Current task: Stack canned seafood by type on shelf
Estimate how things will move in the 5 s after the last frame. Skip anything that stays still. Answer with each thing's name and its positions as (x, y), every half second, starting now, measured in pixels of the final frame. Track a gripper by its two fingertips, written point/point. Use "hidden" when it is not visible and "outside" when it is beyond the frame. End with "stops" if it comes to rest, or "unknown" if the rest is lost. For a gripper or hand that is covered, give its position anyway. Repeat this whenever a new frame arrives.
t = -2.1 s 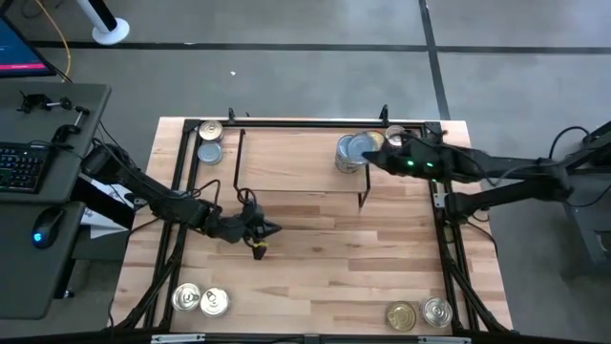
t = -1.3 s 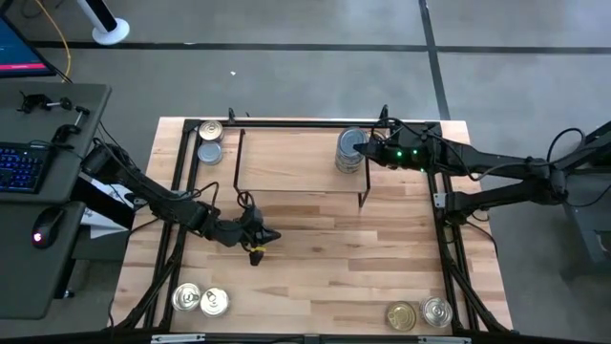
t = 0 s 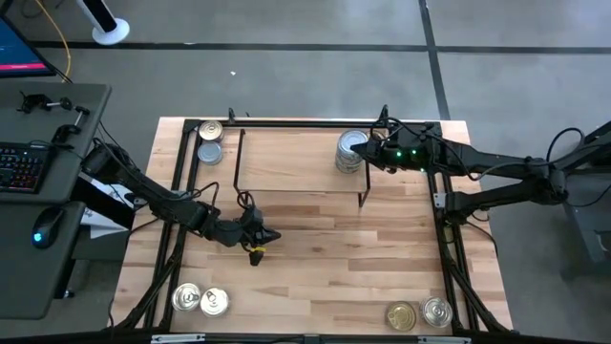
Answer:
robot's left gripper: (280, 236)/(280, 236) (280, 236)/(280, 236) (279, 236)/(279, 236) (279, 236)/(279, 236) (286, 246)/(286, 246) (296, 227)/(296, 227) (298, 223)/(298, 223) (290, 234)/(290, 234) (256, 238)/(256, 238) (250, 281)/(250, 281) (277, 273)/(277, 273)
robot's right gripper: (350, 148)/(359, 155) (351, 141)/(359, 149) (349, 140)/(361, 147) (358, 142)/(372, 147) (373, 188)/(388, 180) (391, 224)/(407, 219) (387, 205)/(400, 204) (378, 209)/(391, 208) (368, 206)/(379, 207) (358, 229)/(366, 226) (387, 315)/(392, 308)

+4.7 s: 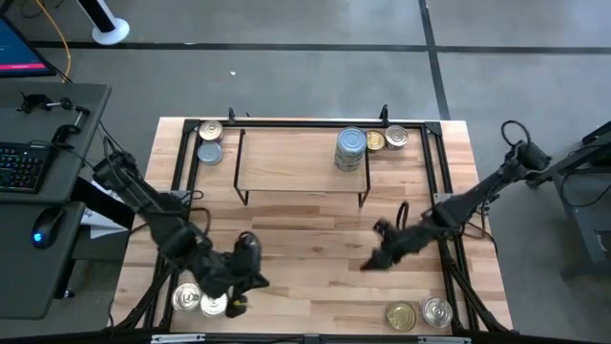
gold pull-tab can: (401, 315) (401, 315) hidden hidden (328, 259) (327, 258) (327, 258) (322, 261) (317, 263) (313, 260) hidden
robot's left gripper: (269, 285)/(269, 285) (277, 273)/(277, 273) (281, 251)/(281, 251) (264, 247)/(264, 247) (276, 256)/(276, 256) (312, 259)/(312, 259) (318, 260)/(318, 260) (315, 266)/(315, 266) (311, 271)/(311, 271) (290, 264)/(290, 264) (266, 231)/(266, 231)
robot's right gripper: (360, 271)/(367, 265) (401, 324)/(405, 320) (397, 321)/(397, 321) (362, 291)/(362, 291) (313, 255)/(313, 255) (352, 267)/(352, 267) (346, 257)/(346, 257) (337, 257)/(337, 257) (325, 261)/(325, 261) (310, 261)/(310, 261) (315, 267)/(322, 250)

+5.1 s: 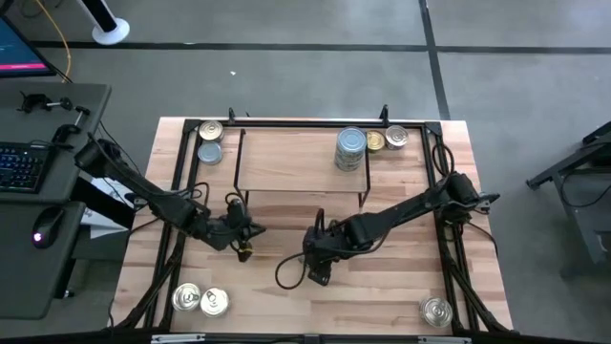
gold pull-tab can: hidden hidden hidden hidden (308, 190) (305, 177) (309, 174) (312, 172) (316, 171) stops
robot's left gripper: (266, 229)/(266, 229) (266, 231)/(266, 231) (266, 230)/(266, 230) (258, 219)/(258, 219) stops
robot's right gripper: (314, 267)/(321, 249) (311, 268)/(319, 252) (307, 267)/(310, 260) (341, 255)/(346, 249) (306, 184)/(309, 185) (305, 176)/(310, 180) (310, 171)/(315, 175) (307, 171)/(317, 177) (315, 161)/(326, 168) (322, 159)/(338, 162) (314, 186)/(330, 181)

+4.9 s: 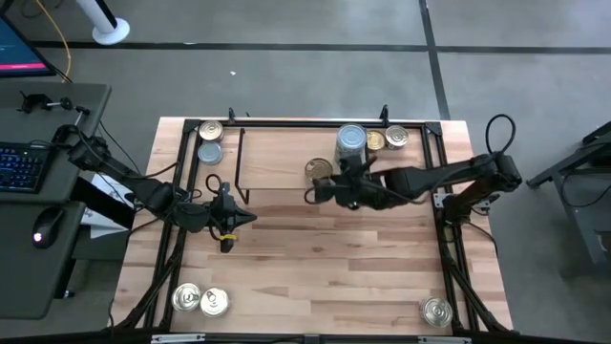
gold pull-tab can: (319, 172) (319, 172) (319, 172) (316, 160) hidden hidden (316, 155) stops
robot's left gripper: (257, 218)/(257, 218) (257, 216)/(257, 216) (257, 215)/(257, 215) (257, 215)/(257, 215) (258, 216)/(258, 216) (261, 213)/(261, 213) (261, 213)/(261, 213) (238, 242)/(238, 242) (218, 194)/(218, 194) (210, 161)/(210, 161) (207, 142)/(207, 142)
robot's right gripper: (314, 179)/(330, 176) (319, 193)/(324, 192) (320, 188)/(320, 188) (322, 172)/(322, 172) (317, 170)/(317, 170) (299, 154)/(299, 154) (286, 192)/(286, 192) (358, 257)/(358, 257) (378, 240)/(378, 240) (366, 230)/(366, 230) (361, 222)/(361, 222)

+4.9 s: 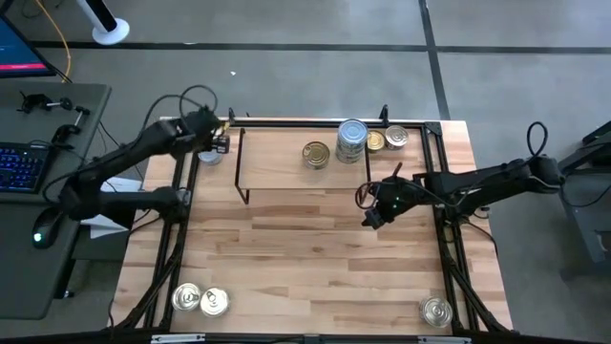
blue-grey can: (210, 153) (210, 153) (210, 153) (210, 153) (210, 153) hidden hidden (214, 172) (215, 175) (218, 181) hidden
robot's left gripper: (207, 140)/(207, 140) (208, 156)/(208, 156) (214, 147)/(214, 147) (203, 143)/(203, 143) (206, 148)/(206, 148) (214, 154)/(214, 154) (215, 161)/(215, 161) (210, 173)/(210, 173) (216, 179)/(216, 179) (216, 184)/(216, 184) (216, 190)/(216, 190)
robot's right gripper: (362, 224)/(362, 224) (357, 215)/(357, 215) stops

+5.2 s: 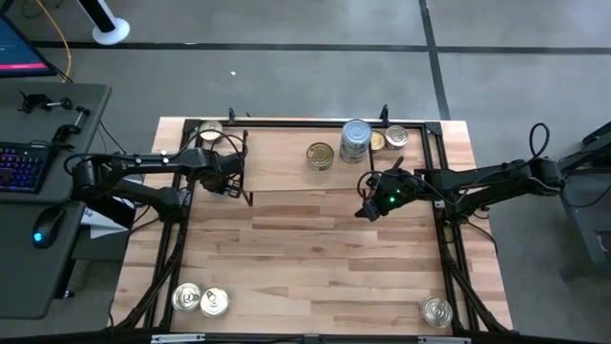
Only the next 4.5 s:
gold pull-tab can: (320, 156) (321, 156) (321, 156) (321, 156) (323, 156) (327, 159) (329, 162) (333, 165) stops
blue-grey can: hidden hidden hidden hidden hidden hidden (230, 230) (238, 245) (241, 255) (242, 252)
wooden shelf with black legs: (307, 161) (308, 161) (308, 161) (308, 161) (310, 162) (313, 166) (315, 169) (320, 176) stops
robot's left gripper: (218, 191)/(218, 191) (216, 179)/(216, 179) (216, 182)/(216, 182) (208, 196)/(208, 196) (210, 204)/(210, 204) (213, 211)/(213, 211) (222, 229)/(222, 229) (232, 250)/(232, 250) (234, 258)/(234, 258) (238, 255)/(238, 255)
robot's right gripper: (354, 215)/(354, 215) (354, 215)/(354, 215) (355, 215)/(355, 215) (355, 216)/(355, 216) (355, 217)/(355, 217) (355, 217)/(355, 217) (355, 217)/(355, 217) (355, 226)/(355, 226) (349, 233)/(349, 233) (320, 224)/(320, 224)

